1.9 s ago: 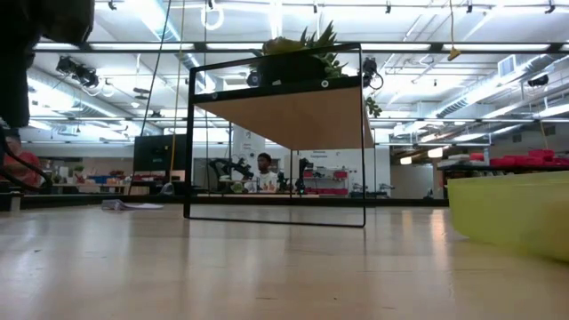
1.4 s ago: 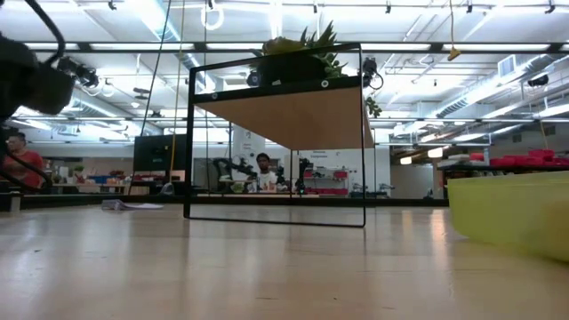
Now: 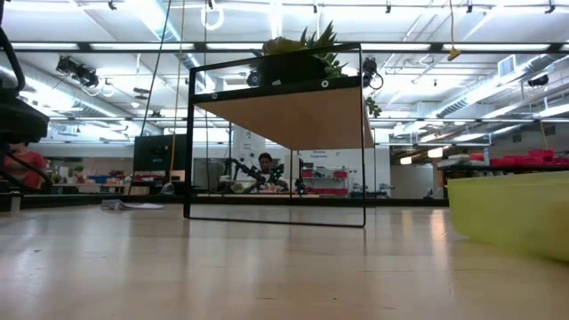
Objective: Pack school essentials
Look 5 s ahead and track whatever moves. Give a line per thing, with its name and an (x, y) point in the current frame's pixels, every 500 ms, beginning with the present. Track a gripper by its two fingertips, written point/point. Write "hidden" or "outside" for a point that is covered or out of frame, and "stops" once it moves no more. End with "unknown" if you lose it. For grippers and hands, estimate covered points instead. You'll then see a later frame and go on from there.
orange pencil with red eraser cap: hidden hidden hidden hidden (18, 108) (76, 10) hidden hidden hidden hidden hidden
robot's left gripper: outside outside outside outside (32, 118)/(35, 115) (185, 9)/(187, 2) outside outside outside stops

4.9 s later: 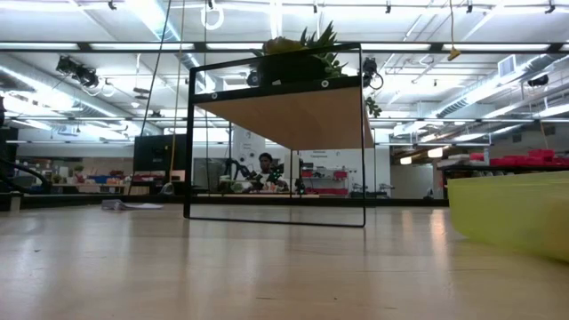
orange pencil with red eraser cap: hidden hidden hidden hidden hidden hidden hidden (525, 12) (536, 49) (552, 80) (559, 108)
robot's right gripper: outside outside outside outside outside outside outside (443, 17)/(448, 22) (514, 74)/(521, 78) outside outside

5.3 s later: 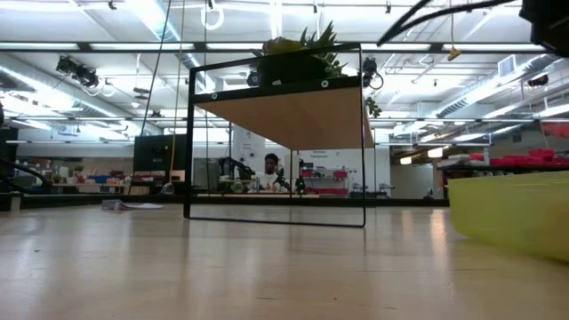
robot's left gripper: outside outside outside (197, 18)/(194, 5) (164, 66)/(162, 60) (141, 124)/(134, 123) (137, 163)/(122, 169) (129, 181)/(115, 186) (124, 194)/(104, 198) (121, 199)/(109, 204) (118, 202)/(113, 204)
robot's right gripper: outside outside outside outside (485, 9)/(497, 25) outside/(462, 5) outside outside outside/(457, 1) stops

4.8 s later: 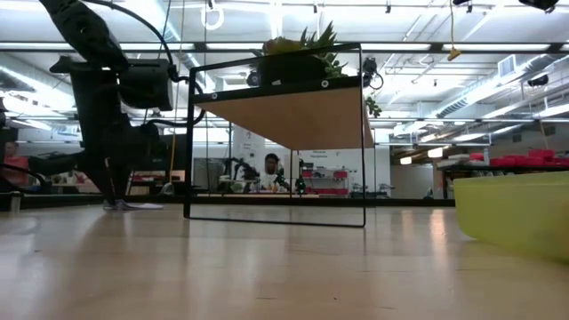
pale lavender paper notepad: (132, 205) (133, 205) (134, 205) (136, 205) (140, 205) (145, 205) (170, 166) (200, 117) (218, 88) hidden hidden
robot's left gripper: (120, 200)/(113, 203) (118, 203)/(117, 203) (131, 197)/(115, 204) (128, 202)/(117, 208) (125, 206)/(117, 210) (127, 206)/(127, 206) (147, 175)/(147, 175) (183, 124)/(183, 124) (223, 61)/(223, 61) (254, 5)/(254, 5) outside
robot's right gripper: outside/(456, 2) outside/(455, 0) outside outside outside outside outside outside outside outside outside

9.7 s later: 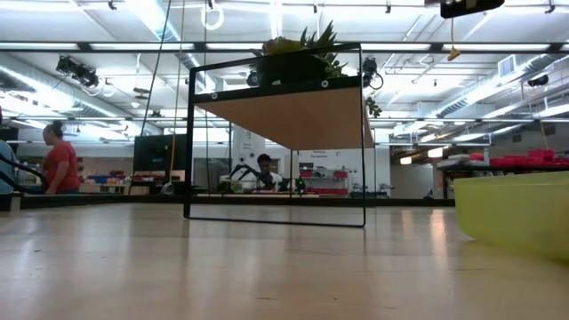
pale lavender paper notepad: hidden hidden hidden hidden hidden (561, 103) (557, 120) (557, 132) (558, 137) (561, 130) (563, 124)

